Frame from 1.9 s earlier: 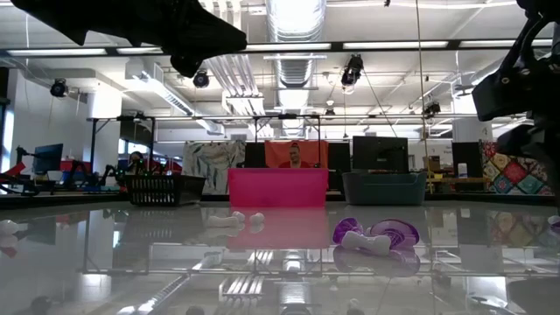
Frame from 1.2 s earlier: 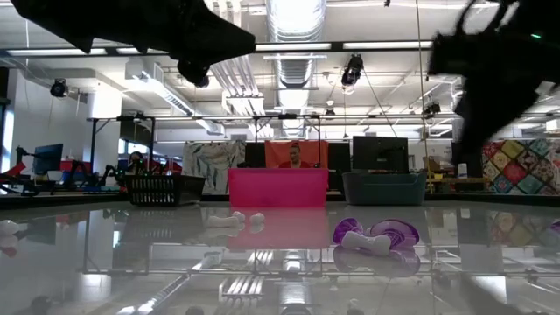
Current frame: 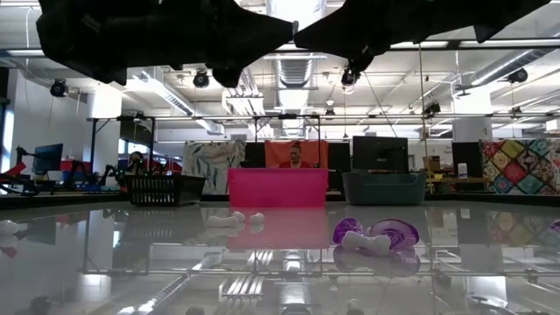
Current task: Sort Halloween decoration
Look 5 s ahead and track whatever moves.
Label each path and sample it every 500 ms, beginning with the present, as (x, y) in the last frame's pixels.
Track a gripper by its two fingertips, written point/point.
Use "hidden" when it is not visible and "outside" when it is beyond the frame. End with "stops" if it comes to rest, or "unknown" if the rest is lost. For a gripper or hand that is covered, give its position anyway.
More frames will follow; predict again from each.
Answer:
robot's left gripper: (289, 33)/(289, 28) (295, 25)/(295, 21) (296, 23)/(296, 23) (294, 26)/(294, 26) (246, 74)/(246, 74) (182, 147)/(182, 147) (167, 164)/(169, 164) (168, 163)/(173, 163) (202, 120)/(205, 118) (203, 86)/(205, 83) (201, 87)/(204, 85)
robot's right gripper: (294, 42)/(294, 42) (295, 43)/(295, 43) (295, 43)/(295, 43) (296, 39)/(297, 44) (314, 52)/(316, 58) (314, 55)/(317, 61) (314, 56)/(317, 62) (315, 58)/(318, 65) (320, 69)/(323, 78) (407, 143)/(410, 145) (525, 150)/(520, 154)

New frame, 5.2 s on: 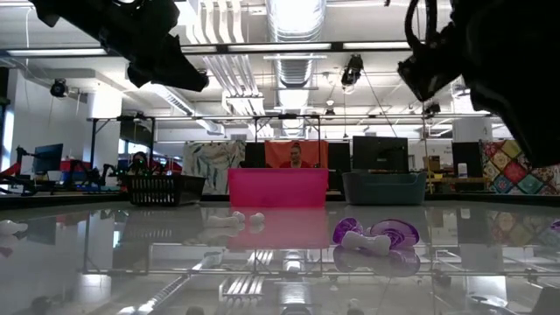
purple translucent decoration: (557, 227) (557, 227) (538, 212) (506, 186) (347, 125) (265, 89) hidden hidden hidden hidden hidden
robot's left gripper: (201, 87)/(204, 85) (200, 89)/(203, 86) (200, 89)/(203, 86) (201, 87)/(204, 84) (207, 72)/(209, 68) (205, 62)/(207, 57) (201, 49)/(202, 44) (201, 51)/(202, 46) (200, 52)/(202, 47) (195, 63)/(197, 59) (182, 89)/(181, 81)
robot's right gripper: (557, 164)/(550, 166) outside outside outside (345, 132)/(345, 132) (255, 91)/(255, 91) (257, 123)/(257, 123) (281, 165)/(281, 165) (275, 163)/(277, 163) (272, 157)/(274, 157) (291, 134)/(293, 135)

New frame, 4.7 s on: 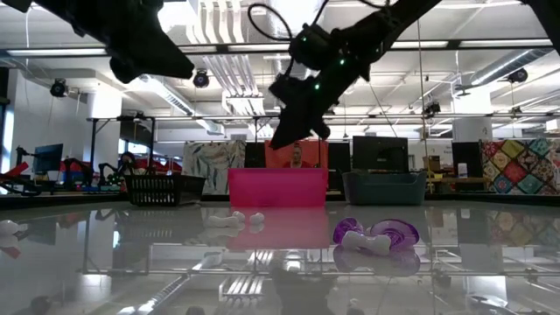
white toy bone: (222, 221) (222, 221) (222, 221) (222, 221) (222, 221) (222, 221) (219, 220) (206, 214) hidden hidden hidden
robot's left gripper: (190, 74)/(191, 69) (161, 114)/(158, 107) (138, 160)/(130, 156) (201, 161)/(193, 159) (227, 174)/(220, 174) (232, 211)/(226, 214) (225, 223)/(222, 225) (208, 194)/(208, 194) (192, 122)/(192, 122) (165, 151)/(165, 151) (160, 172)/(162, 172)
robot's right gripper: (272, 146)/(274, 147) (304, 128)/(305, 130) (315, 119)/(315, 121) (320, 117)/(319, 119) (327, 114)/(326, 116) (334, 121)/(333, 124) (342, 136)/(341, 138) (342, 137)/(342, 139) (336, 134)/(335, 136) (319, 125)/(319, 127) (318, 124)/(318, 126)

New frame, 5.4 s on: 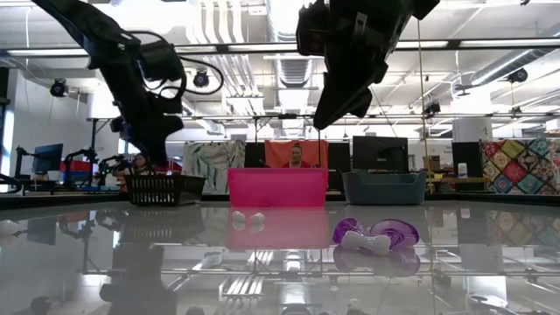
purple translucent decoration: (394, 234) (394, 234) (394, 234) (394, 234) (394, 234) (394, 234) (394, 234) (394, 234) (394, 234) (379, 210) (361, 180)
robot's left gripper: (160, 165)/(163, 166) (190, 121)/(192, 120) (207, 72)/(208, 69) (206, 65)/(206, 62) (215, 55)/(215, 53) (223, 48)/(223, 46) (226, 65)/(227, 62) stops
robot's right gripper: (318, 124)/(318, 126) (316, 113)/(317, 117) (322, 69)/(323, 74) (363, 62)/(365, 69) (454, 105)/(455, 109) (443, 111)/(445, 115) (389, 161)/(392, 163) (382, 172)/(392, 175) (390, 223)/(399, 222) (393, 223)/(394, 223) (375, 181)/(375, 181)

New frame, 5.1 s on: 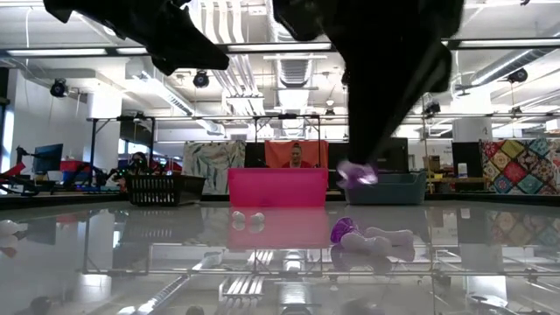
purple translucent decoration: (357, 174) (274, 91) (263, 109) hidden hidden hidden hidden hidden hidden hidden hidden
robot's left gripper: (226, 65)/(226, 62) (224, 43)/(224, 39) (202, 23)/(201, 18) (195, 31)/(194, 25) (200, 52)/(199, 47) (199, 76)/(196, 71) (199, 112)/(193, 112) (209, 176)/(201, 179) (234, 191)/(221, 198) (245, 194)/(231, 200) (239, 216)/(229, 220)
robot's right gripper: (364, 164)/(364, 164) (283, 90)/(283, 90) (267, 106)/(267, 106) (284, 149)/(285, 150) (276, 139)/(279, 140) (281, 90)/(283, 92) (322, 79)/(323, 84) (329, 68)/(330, 75) (338, 57)/(338, 65) (341, 53)/(342, 60) (342, 52)/(342, 60)

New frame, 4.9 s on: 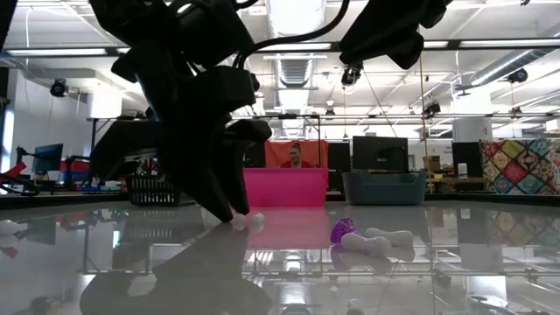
robot's left gripper: (241, 214)/(228, 219) (233, 217)/(233, 217) (225, 152)/(225, 152) (188, 141)/(188, 141) (176, 161)/(177, 161) (177, 163)/(180, 163) (197, 143)/(199, 141) (216, 102)/(217, 98) (201, 67)/(202, 62) stops
robot's right gripper: (342, 52)/(342, 60) (342, 53)/(342, 61) (342, 53)/(342, 61) (339, 55)/(340, 62) (339, 59)/(340, 65) (339, 59)/(340, 66) (338, 58)/(340, 66) (332, 56)/(333, 66) (350, 103)/(343, 110) (348, 172)/(332, 177) (349, 194)/(327, 198)

